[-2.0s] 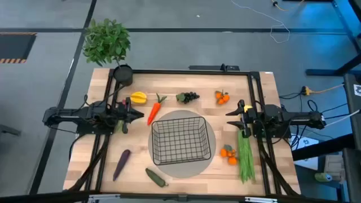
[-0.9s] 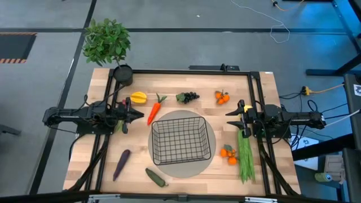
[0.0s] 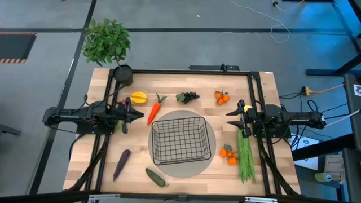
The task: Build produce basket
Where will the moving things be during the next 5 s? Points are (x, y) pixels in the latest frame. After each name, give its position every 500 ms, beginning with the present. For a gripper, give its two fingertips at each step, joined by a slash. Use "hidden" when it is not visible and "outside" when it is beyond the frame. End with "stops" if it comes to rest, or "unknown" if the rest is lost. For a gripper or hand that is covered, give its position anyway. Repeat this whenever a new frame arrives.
robot's left gripper: (144, 115)/(144, 116) (144, 115)/(144, 116) (144, 115)/(144, 116) (143, 113)/(143, 114) (139, 102)/(139, 104) (139, 102)/(140, 104) (139, 100)/(140, 102) (131, 86)/(133, 88) (137, 94)/(139, 97) (139, 98)/(140, 101) (139, 97)/(140, 101)
robot's right gripper: (227, 122)/(226, 115) (227, 123)/(226, 116) (228, 124)/(226, 117) (232, 119)/(231, 112) (237, 116)/(235, 109) (237, 114)/(235, 107) (234, 110)/(234, 102) (235, 111)/(234, 104) (234, 114)/(233, 108) stops

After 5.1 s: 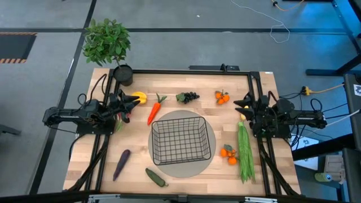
small orange fruit cluster: (222, 98) (222, 98) (222, 98) (222, 98) (222, 98) (222, 98) (222, 98) (220, 96) (211, 94) (196, 121) (190, 132)
robot's left gripper: (139, 97)/(140, 101) (138, 97)/(139, 100) (137, 96)/(138, 100) (131, 92)/(131, 95) stops
robot's right gripper: (235, 108)/(234, 102) (233, 109)/(232, 103) (233, 91)/(236, 87) (223, 92)/(228, 89) (221, 92)/(227, 91) (220, 93)/(226, 92) (218, 94)/(223, 93) (220, 94)/(220, 94) (208, 85)/(208, 85) (196, 116)/(196, 116) (189, 132)/(188, 131)

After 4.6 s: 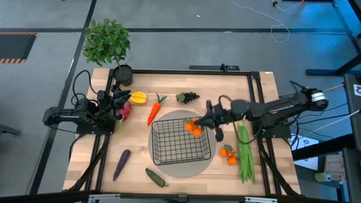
small orange fruit cluster: (193, 126) (190, 134) (187, 141) (185, 145) (185, 146) stops
robot's right gripper: (194, 124)/(194, 124) (189, 133)/(188, 130) (193, 115)/(195, 111) (198, 113)/(200, 110) (198, 116)/(200, 113) (203, 120)/(205, 117) (206, 113)/(208, 110) (239, 113)/(243, 112) (236, 126)/(240, 126) (222, 135)/(225, 134) (236, 138)/(240, 136)

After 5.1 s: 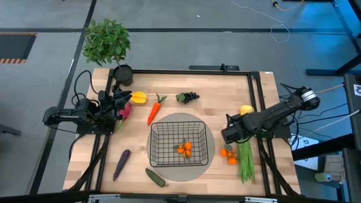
long leafy green vegetable: (245, 152) (245, 152) (245, 152) (245, 152) (245, 152) (245, 145) (231, 126) (208, 133) (194, 138) (187, 140) (185, 142)
robot's right gripper: (238, 137)/(242, 136) (239, 136)/(243, 134) (237, 134)/(244, 132) (242, 138)/(248, 136) (240, 135)/(244, 135) (244, 130)/(244, 129) (225, 112)/(225, 112) (194, 120)/(194, 120) (182, 129)/(182, 129) (175, 134)/(175, 130) (180, 131)/(181, 126)

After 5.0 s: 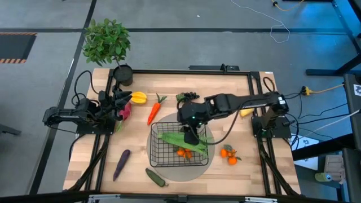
robot's left gripper: (131, 92)/(131, 96) (131, 92)/(131, 96) (131, 92)/(131, 96) (131, 92)/(131, 96) (131, 92)/(131, 96) (131, 92)/(131, 96) (132, 93)/(132, 96) (136, 103)/(135, 107) (138, 105)/(138, 109) stops
robot's right gripper: (180, 131)/(181, 126) (200, 122)/(201, 116) (210, 128)/(212, 122) (213, 128)/(214, 122) (211, 125)/(213, 119) (213, 129)/(215, 123) (215, 136)/(217, 129) (216, 137)/(218, 131) (229, 145)/(231, 140) (232, 149)/(235, 144) (235, 153)/(237, 149)

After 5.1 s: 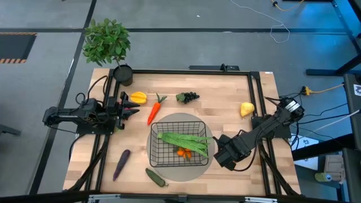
tangerine cluster with leaves: (228, 155) (228, 155) (229, 155) (229, 156) (231, 156) (238, 155) (230, 151) (194, 148) (166, 139) (163, 152) (164, 152)
robot's right gripper: (234, 154)/(237, 149) (234, 155)/(236, 151) (230, 157)/(232, 152) (230, 157)/(232, 152) (232, 155)/(234, 151) (237, 156)/(238, 156) (235, 151)/(235, 151) (202, 140)/(202, 140) (174, 139)/(174, 139) (171, 142)/(171, 135) (177, 129)/(177, 120)

